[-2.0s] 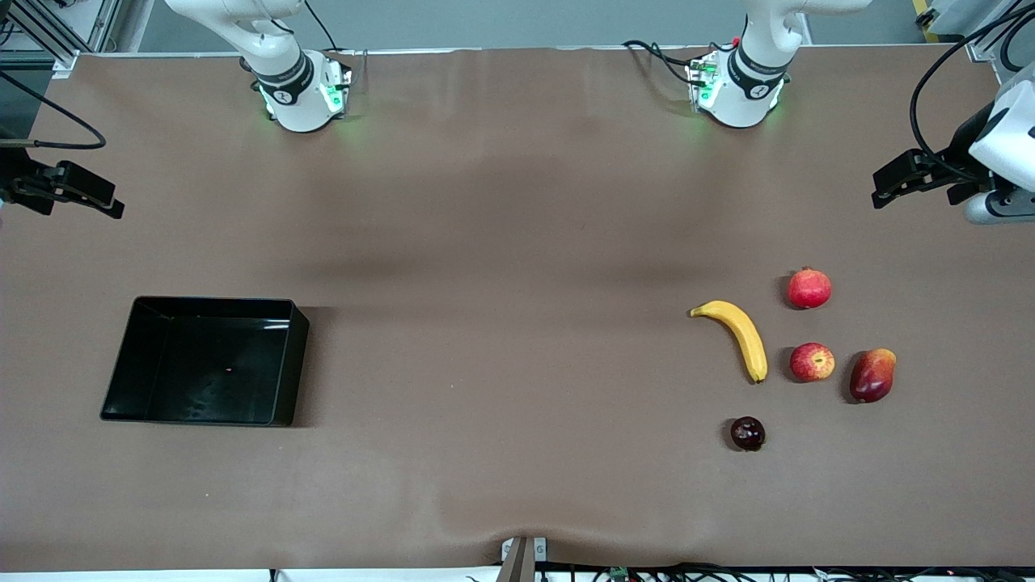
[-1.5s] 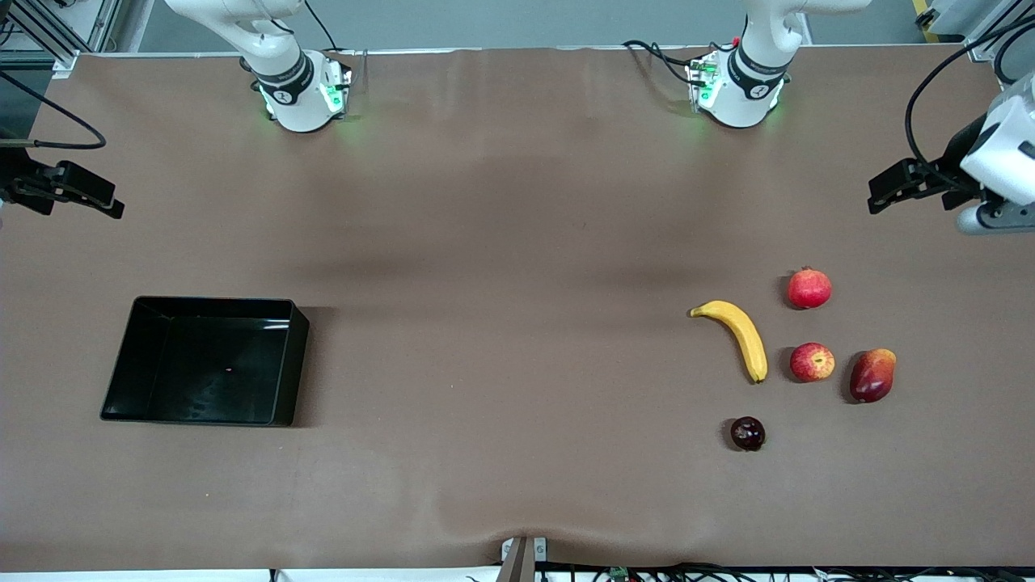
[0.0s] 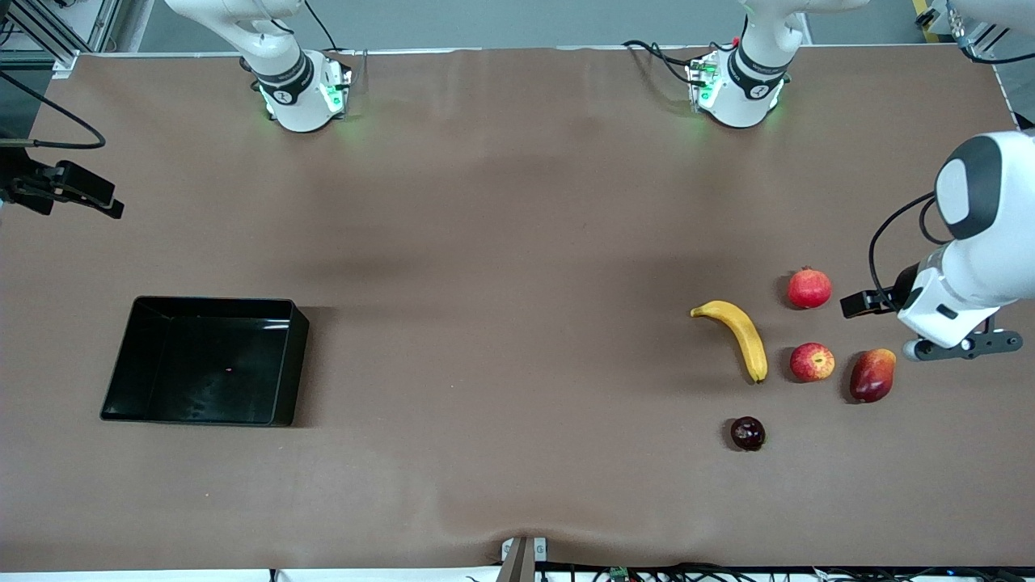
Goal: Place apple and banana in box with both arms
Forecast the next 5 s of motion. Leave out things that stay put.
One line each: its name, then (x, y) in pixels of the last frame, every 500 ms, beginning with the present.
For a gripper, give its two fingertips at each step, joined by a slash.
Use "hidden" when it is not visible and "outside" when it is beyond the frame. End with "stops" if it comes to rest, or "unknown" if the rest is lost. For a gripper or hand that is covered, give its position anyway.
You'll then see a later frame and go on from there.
red-yellow apple: (812, 362) (812, 362) (812, 362) (812, 362) (812, 362) (812, 362) (812, 362) (813, 363) (815, 364) (823, 370) (837, 369)
robot's left gripper: (848, 313)/(904, 305) (836, 324)/(890, 317) (831, 328)/(883, 322) (819, 341)/(869, 335) (812, 351)/(860, 346) (798, 361)/(844, 358) (790, 365)/(835, 363) (793, 363)/(837, 362) (799, 364)/(835, 363) (806, 372)/(844, 371) (820, 367)/(859, 366)
robot's right gripper: (53, 209)/(118, 212) (53, 209)/(118, 212) (51, 209)/(117, 212) (65, 216)/(129, 219) (85, 233)/(146, 236) (91, 261)/(143, 265) (79, 288)/(128, 291) (82, 322)/(130, 325) (97, 334)/(139, 339) (99, 344)/(142, 348) (112, 356)/(155, 356)

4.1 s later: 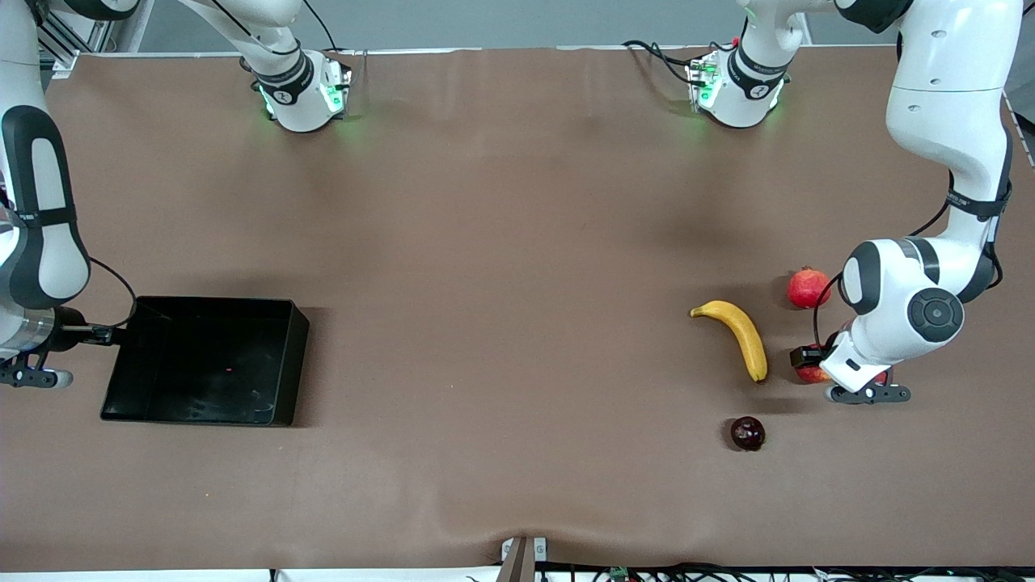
black box: (205, 360) (205, 360) (205, 360) (206, 353) (207, 346) (229, 340) (298, 341) (388, 346) (473, 347) (524, 341) (535, 336)
red-yellow apple: (815, 364) (825, 372) (839, 369) (837, 369) (834, 369) (827, 368) (812, 367) (791, 366) (755, 365) (713, 364) hidden
robot's left gripper: (799, 364)/(836, 364) (808, 371)/(847, 371) (822, 367)/(861, 366) (826, 369)/(867, 368) (825, 367)/(866, 366) (807, 368)/(848, 365) (797, 368)/(839, 364) (776, 368)/(818, 362) (739, 368)/(780, 358) (694, 371)/(733, 359) (641, 367)/(678, 352)
robot's right gripper: (96, 337)/(139, 342) (101, 346)/(145, 350) (115, 356)/(156, 356) (134, 358)/(144, 357) (134, 352)/(135, 352) (134, 350)/(136, 349) (212, 357)/(214, 357) (307, 346)/(309, 346) (396, 346)/(398, 346) (451, 328)/(453, 328) (452, 327)/(467, 328)

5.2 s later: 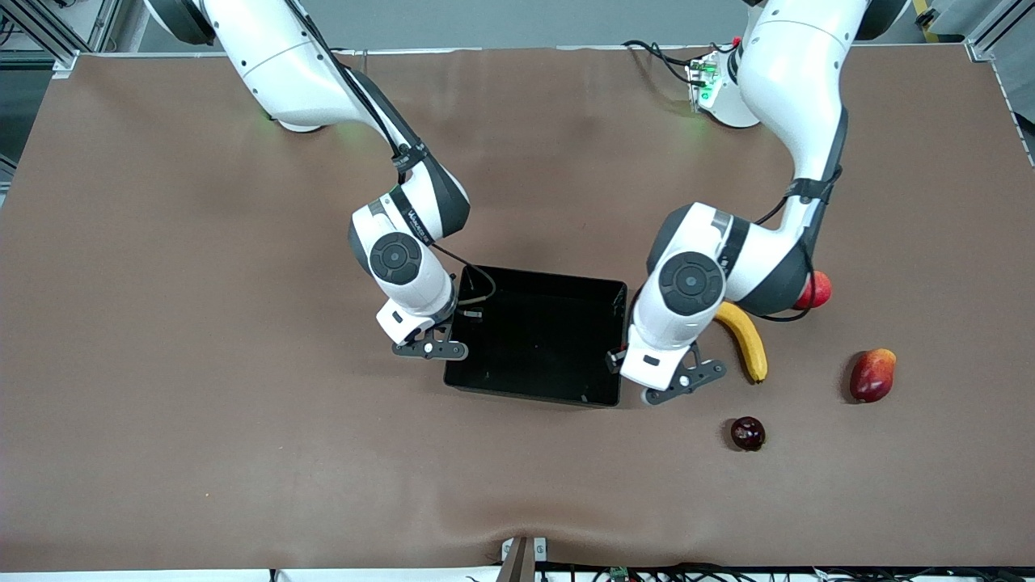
robot's left gripper: (623, 366)/(659, 350) (611, 364)/(647, 348) (566, 337)/(600, 320) (558, 328)/(590, 311) (561, 329)/(592, 313) (561, 330)/(592, 313) (560, 341)/(598, 321) (575, 361)/(617, 340) (633, 365)/(681, 342) (712, 354)/(767, 335) (782, 328)/(843, 314)
robot's right gripper: (444, 328)/(470, 329) (414, 332)/(460, 335) (346, 324)/(396, 326) (256, 313)/(309, 313) (155, 286)/(210, 286) (103, 245)/(163, 241) (76, 220)/(139, 216) (65, 219)/(132, 215) (68, 214)/(135, 209) (67, 210)/(133, 206) (71, 204)/(136, 201)

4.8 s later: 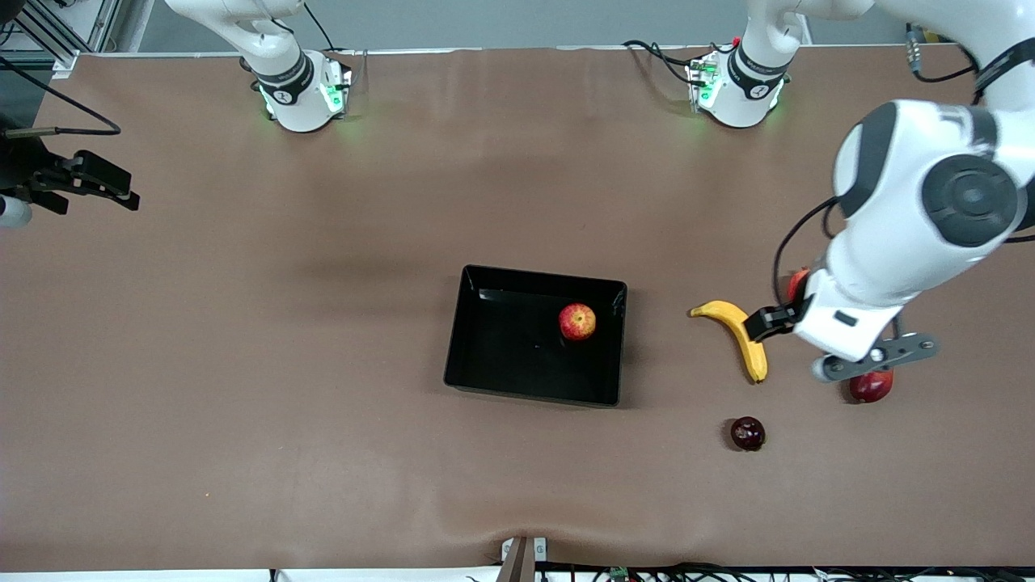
robot's left gripper: (757, 336)/(816, 321) (817, 310)/(879, 298) (845, 272)/(909, 258) (869, 258)/(933, 243) (899, 235)/(967, 223) (876, 221)/(943, 213) (873, 218)/(941, 210) (825, 264)/(885, 255) (773, 325)/(820, 313) (736, 340)/(776, 326) (725, 342)/(756, 327)

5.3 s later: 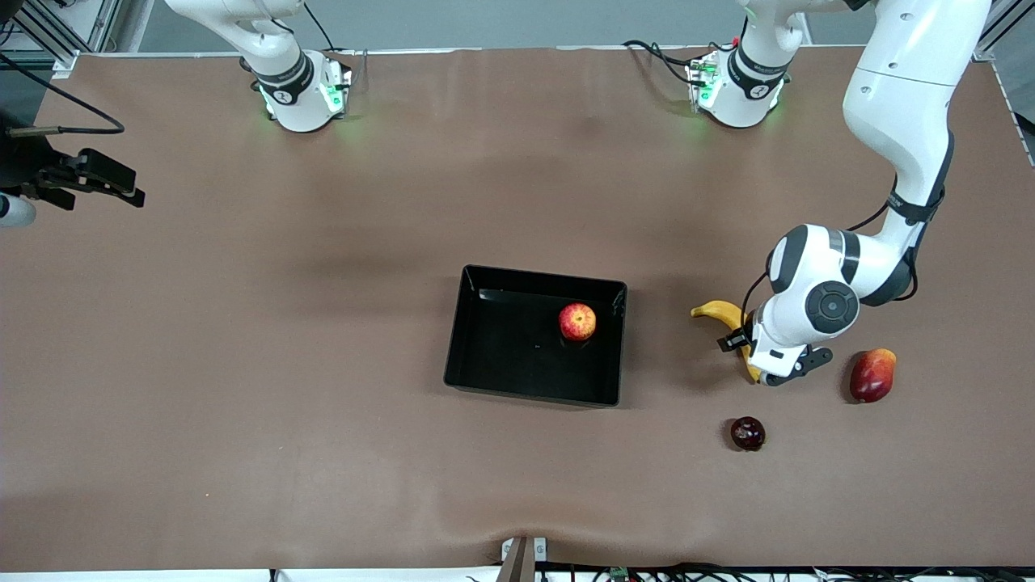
yellow banana: (737, 335) (737, 337) (729, 339) (675, 337) (621, 335) (581, 332) (548, 329) (521, 327) (517, 329) stops
robot's left gripper: (727, 342)/(757, 327) (734, 338)/(749, 331) (734, 341)/(751, 333) (703, 343)/(723, 335) (623, 337)/(644, 332) (569, 331)/(589, 326) (532, 326)/(551, 320) (519, 325)/(537, 320) (512, 324)/(530, 320) (511, 328)/(529, 323) (509, 332)/(527, 328)

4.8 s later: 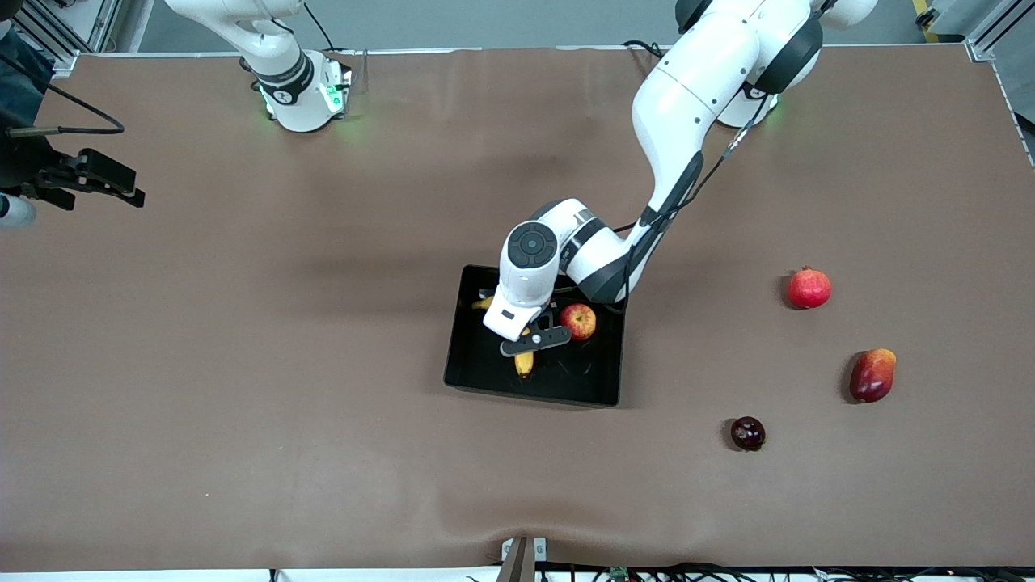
robot's left gripper: (510, 331)/(527, 327) (499, 336)/(533, 328) (510, 350)/(553, 337) (613, 359)/(667, 342) (742, 353)/(798, 330) (838, 316)/(901, 294) (899, 275)/(971, 264) (921, 225)/(993, 215) (917, 195)/(988, 185) (914, 191)/(984, 182) (904, 187)/(975, 181)

